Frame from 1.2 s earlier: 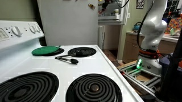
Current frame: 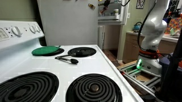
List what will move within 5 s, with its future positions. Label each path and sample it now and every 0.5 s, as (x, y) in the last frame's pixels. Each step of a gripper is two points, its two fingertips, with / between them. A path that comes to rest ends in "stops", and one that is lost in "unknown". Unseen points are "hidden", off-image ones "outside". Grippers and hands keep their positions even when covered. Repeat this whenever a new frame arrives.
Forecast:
ketchup bottle with white cap: (104, 10) (106, 9) (109, 10) (113, 11) (117, 13) (120, 13) (120, 13) (116, 12) (108, 16) (100, 20) (96, 29)
gripper: (107, 8)/(104, 9) (108, 7)/(106, 9) (113, 6)/(111, 7) (118, 8)/(118, 8) (119, 10)/(122, 9) (120, 11)/(125, 8) (120, 11)/(127, 8) (116, 11)/(123, 8) (107, 11)/(116, 7) (98, 20)/(107, 18) (95, 28)/(104, 28)

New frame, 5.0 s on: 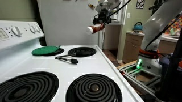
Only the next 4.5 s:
ketchup bottle with white cap: (96, 29) (94, 32) (94, 34) (90, 40) (86, 45) (84, 48) stops
gripper: (95, 28)/(104, 28) (94, 32)/(102, 32) (94, 34)/(103, 33) (91, 40)/(100, 41) (87, 45)/(94, 46) (86, 46)/(93, 48) (85, 42)/(92, 44) (93, 37)/(100, 37) (103, 24)/(112, 21) (108, 18)/(116, 14)

